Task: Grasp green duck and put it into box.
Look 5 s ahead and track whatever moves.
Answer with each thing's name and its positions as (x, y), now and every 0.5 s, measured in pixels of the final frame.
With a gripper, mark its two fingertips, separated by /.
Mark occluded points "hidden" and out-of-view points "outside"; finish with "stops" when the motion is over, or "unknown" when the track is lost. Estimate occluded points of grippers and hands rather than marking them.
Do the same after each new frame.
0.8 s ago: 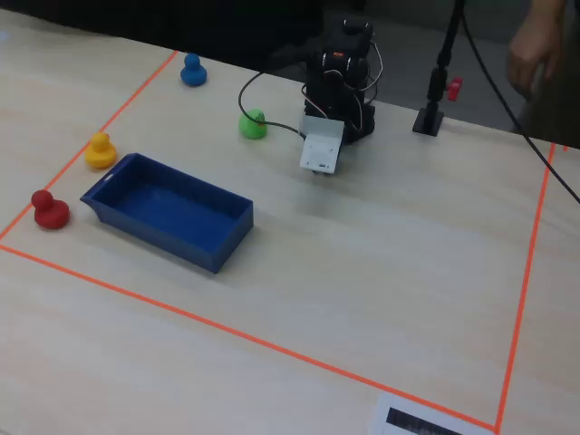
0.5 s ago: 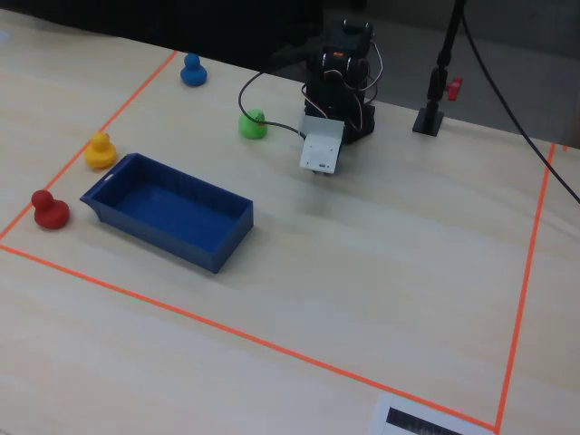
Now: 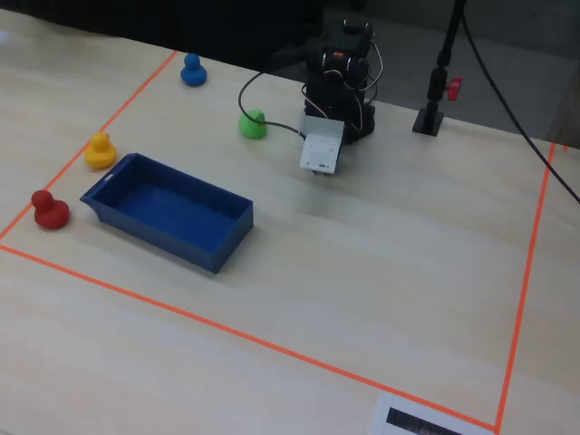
gripper: (318, 173)/(321, 174) (318, 173)/(321, 174) (318, 174)/(324, 175) (319, 173)/(319, 173) (278, 133)/(297, 140) (219, 75)/(225, 103) (253, 95)/(257, 120) (263, 103)/(267, 126) (257, 109)/(262, 133) (252, 115)/(257, 140) (248, 118)/(251, 127)

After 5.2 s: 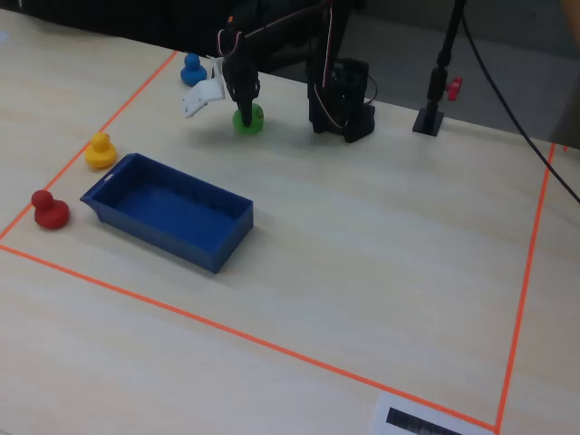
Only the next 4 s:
green duck: (248, 120) (211, 112) (157, 161) (152, 191) (152, 204) (145, 209) stops
gripper: (245, 117)/(246, 122) (208, 114)/(208, 117) (135, 160)/(137, 163) (147, 193)/(149, 196) (139, 202)/(144, 210) (142, 176)/(154, 194) (274, 160)/(274, 160) (318, 169)/(318, 169) (319, 171)/(319, 171)

